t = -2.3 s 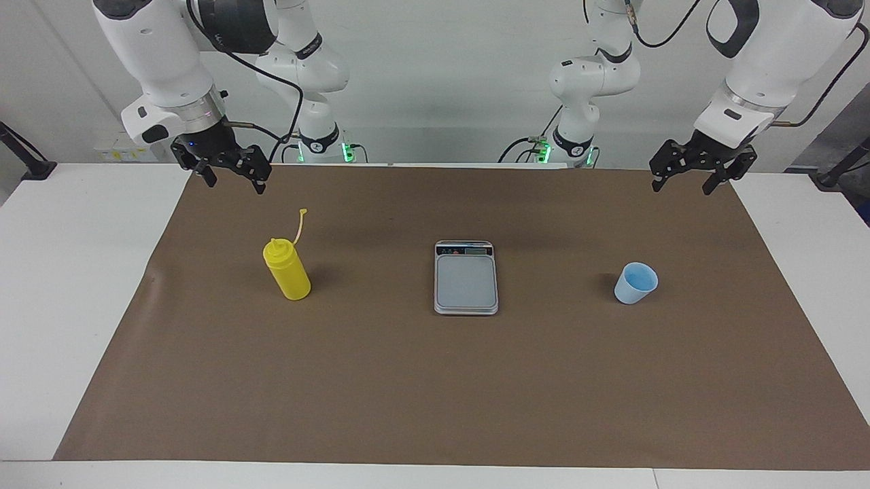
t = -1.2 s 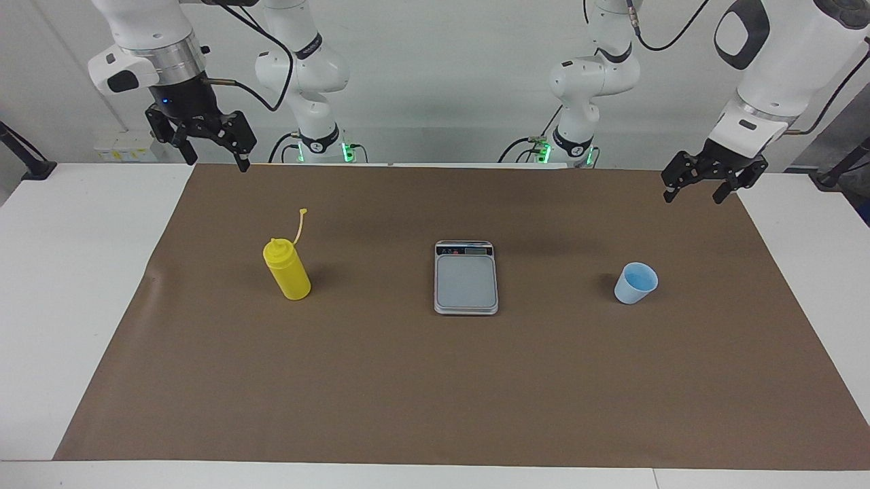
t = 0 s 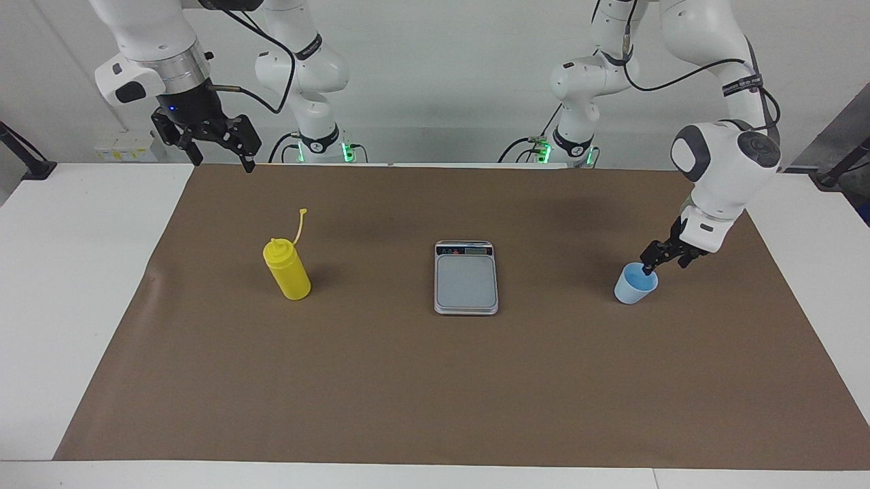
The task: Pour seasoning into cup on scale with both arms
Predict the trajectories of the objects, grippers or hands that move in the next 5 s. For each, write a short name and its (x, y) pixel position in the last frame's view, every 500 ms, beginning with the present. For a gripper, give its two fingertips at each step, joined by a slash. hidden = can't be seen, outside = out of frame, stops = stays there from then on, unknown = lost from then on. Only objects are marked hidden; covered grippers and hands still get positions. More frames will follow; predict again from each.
light blue cup: (635, 283) (635, 283) (634, 283) (636, 279) (619, 272) (546, 262) (495, 256) (479, 266) (471, 273) stops
robot's left gripper: (651, 272)/(684, 264) (641, 280)/(671, 270) (638, 284)/(654, 278) (654, 279)/(655, 279) (638, 271)/(639, 271) (559, 263)/(560, 263) (508, 256)/(509, 256) (488, 268)/(489, 268) (483, 272)/(484, 272) (478, 274)/(489, 273) (484, 277)/(518, 271)

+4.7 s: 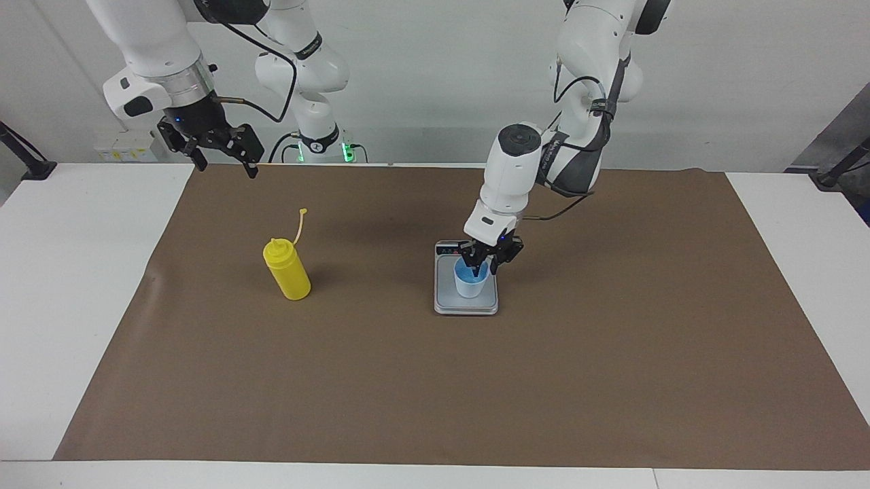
yellow squeeze bottle: (287, 268) (287, 268) (287, 268) (287, 268) (287, 268) (287, 268) (288, 267) (298, 264) (300, 267) (311, 262) (348, 249)
robot's left gripper: (476, 275)/(492, 273) (503, 273)/(541, 266) (570, 261)/(612, 256) (627, 231)/(672, 229) (646, 196)/(694, 195) (652, 194)/(698, 193) (653, 190)/(700, 190) stops
robot's right gripper: (205, 167)/(252, 174) (204, 167)/(251, 174) (203, 169)/(250, 173) (213, 190)/(258, 177) (212, 216)/(250, 191) (232, 249)/(258, 218) (259, 278)/(279, 246) (289, 282)/(308, 251) (295, 288)/(316, 258) (306, 283)/(322, 261) (338, 270)/(352, 251)

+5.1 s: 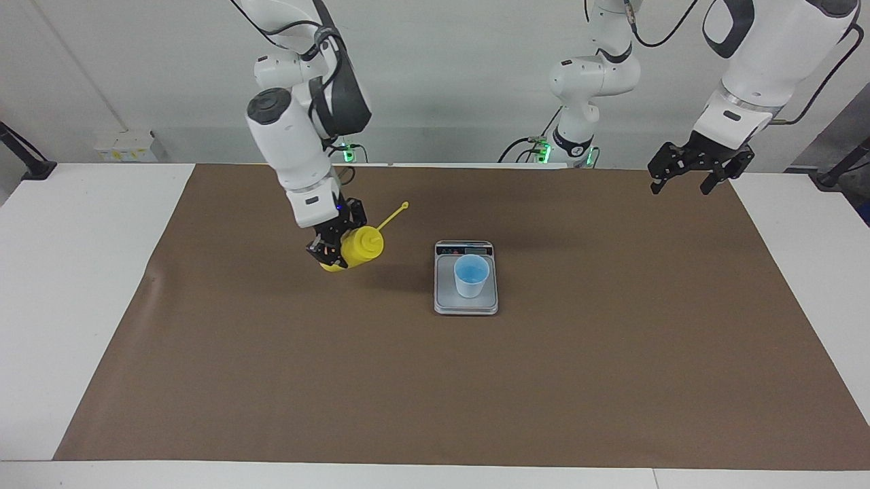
yellow squeeze bottle: (353, 247) (370, 247) (390, 252) (408, 256) (411, 258) (402, 256) (405, 260) (408, 262) (402, 262) (369, 255) (343, 254)
robot's right gripper: (343, 267)/(358, 248) (366, 261)/(377, 244) (376, 265)/(383, 248) (404, 272)/(404, 257) (402, 272)/(401, 255) (390, 268)/(388, 250) (397, 276)/(394, 258) (399, 276)/(395, 258) (394, 277)/(392, 259) (353, 265)/(359, 246) (333, 264)/(343, 245)

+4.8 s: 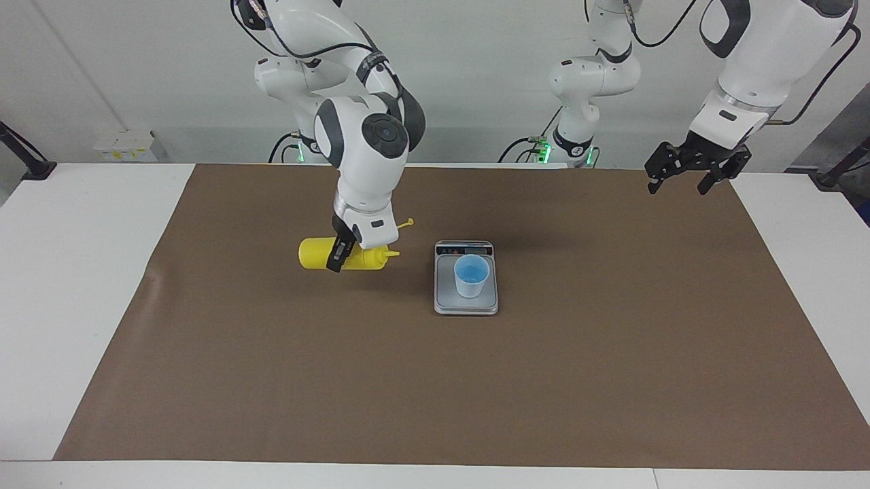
yellow squeeze bottle: (345, 254) (339, 255) (331, 255) (320, 255) (312, 255) (305, 254) stops
robot's right gripper: (335, 268)/(345, 249) (327, 265)/(338, 246) (326, 274)/(336, 255) (317, 273)/(328, 255) (312, 273)/(324, 255) (300, 275)/(321, 246) (269, 267)/(289, 238) (246, 255)/(265, 225) (254, 215)/(282, 186) (250, 168)/(293, 153) (238, 176)/(286, 170)

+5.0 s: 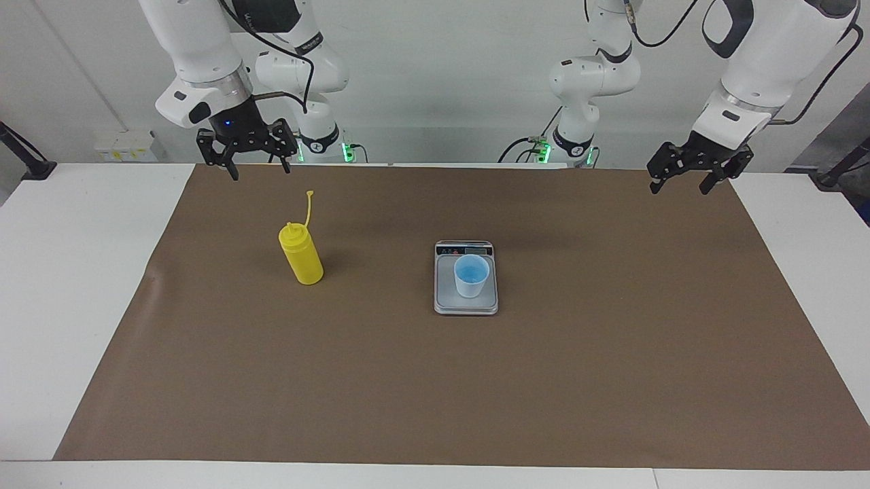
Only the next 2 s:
robot's right gripper: (238, 176)/(286, 170) (238, 190)/(285, 193) (236, 197)/(281, 204) (236, 204)/(281, 211) (231, 196)/(275, 204)

